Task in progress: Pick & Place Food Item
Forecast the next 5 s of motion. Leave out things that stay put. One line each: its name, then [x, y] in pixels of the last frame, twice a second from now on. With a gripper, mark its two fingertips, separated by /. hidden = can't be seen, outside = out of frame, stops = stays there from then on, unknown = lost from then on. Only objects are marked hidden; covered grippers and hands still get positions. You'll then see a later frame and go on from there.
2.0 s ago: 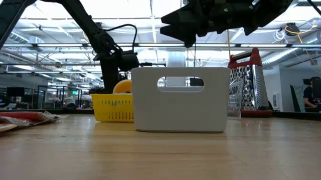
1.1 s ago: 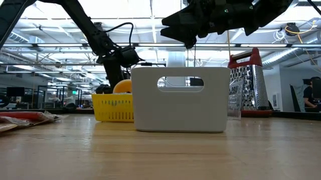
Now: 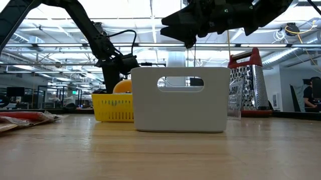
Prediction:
small silvery packet: hidden hidden hidden [146, 51] [157, 33] [158, 31] [159, 30] [160, 30] hidden hidden hidden
robot's left gripper: [114, 113]/[123, 115] [118, 114]/[122, 115] [123, 87]/[126, 87] [148, 52]/[148, 49] [157, 34]/[156, 30] [157, 33]/[157, 30] [157, 33]/[157, 30] [158, 37]/[159, 27] [159, 23]/[160, 7] [159, 22]/[161, 3] [129, 41]/[133, 20]
robot's right gripper: [163, 22]/[160, 31] [163, 23]/[161, 31] [163, 25]/[161, 33] [162, 31]/[161, 38] [160, 27]/[159, 36] [159, 25]/[159, 30] [159, 27]/[159, 29] [160, 26]/[159, 28] [166, 31]/[165, 33] [181, 63]/[180, 64] [190, 68]/[186, 76]

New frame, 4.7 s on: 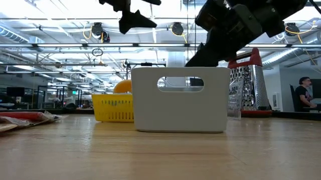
red popcorn bag: [20, 116] [20, 116] [20, 116] [21, 117] [23, 117] [28, 118] [36, 103] [55, 71] [110, 1] [123, 0] hidden
robot's left gripper: [156, 24]/[159, 3] [84, 60]/[92, 49] outside outside outside outside outside [21, 53]/[21, 53] outside outside outside
robot's right gripper: [186, 66]/[183, 70] [191, 66]/[186, 76] [184, 49]/[175, 57] [172, 4]/[163, 12] [169, 12]/[162, 17] [168, 14]/[162, 20] [168, 15]/[162, 21] [165, 20]/[161, 25] [157, 27]/[156, 23] [157, 14]/[159, 6] [160, 2]/outside

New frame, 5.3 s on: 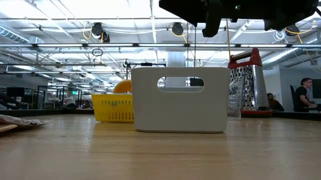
red popcorn bag: hidden [137, 2] [137, 6] [138, 11] [145, 10] [146, 28] [135, 35] [144, 30] [164, 25] [192, 42] [189, 55]
robot's left gripper: outside outside outside outside outside [144, 6]/[144, 6] [147, 7]/[147, 7] [150, 4]/[150, 4] outside outside outside
robot's right gripper: [160, 3]/outside outside outside/[161, 0] outside outside outside/[166, 4] [170, 10]/[170, 11] outside outside [183, 4]/[183, 4] [183, 19]/[183, 19]

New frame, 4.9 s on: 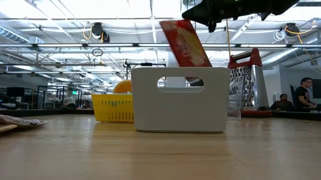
red popcorn bag: [188, 51] [195, 71] [207, 81] [200, 88] [192, 96] hidden hidden hidden hidden hidden hidden
red popcorn bag: [14, 122] [14, 122] [14, 122] [14, 122] [14, 122] [14, 122] [14, 122] [14, 122] [14, 122] [16, 122] [25, 122]
robot's left gripper: outside [140, 3]/[140, 3] [140, 6]/[140, 6] [141, 11]/[141, 11] [140, 11]/[141, 11] [139, 12]/[140, 12] [112, 28]/[112, 28] [21, 83]/[21, 82] outside outside outside
robot's right gripper: [183, 14]/[183, 14] [188, 39]/[188, 39] [210, 46]/[210, 46] [201, 58]/[201, 58] [188, 78]/[187, 77] [189, 57]/[187, 58] [209, 14]/[203, 26] [222, 1]/[211, 14] outside/[216, 7] outside/[217, 3] outside/[219, 2]

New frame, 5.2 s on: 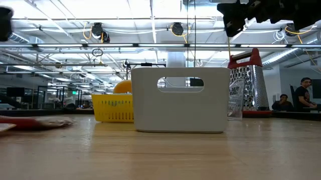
red popcorn bag: [28, 123] [23, 120] [19, 121] [17, 122] [17, 122] [17, 121] [27, 103] [57, 58] [106, 14] hidden hidden
robot's left gripper: outside outside outside outside outside outside outside [35, 16]/[35, 16] outside outside outside
robot's right gripper: outside/[218, 5] outside/[216, 14] outside/[216, 15] [231, 2]/[217, 17] [231, 2]/[217, 17] [231, 2]/[217, 17] [231, 1]/[217, 17] [223, 4]/[211, 19] [201, 3]/[190, 17] [185, 6]/[173, 17] [174, 2]/outside

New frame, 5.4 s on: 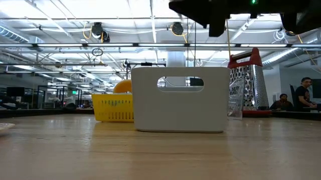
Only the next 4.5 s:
red popcorn bag: hidden hidden hidden hidden hidden hidden [134, 0] [144, 1] [158, 1] [171, 0]
robot's right gripper: [171, 4]/outside [168, 3]/outside [169, 6]/outside [185, 0]/[192, 1] outside outside outside outside outside outside

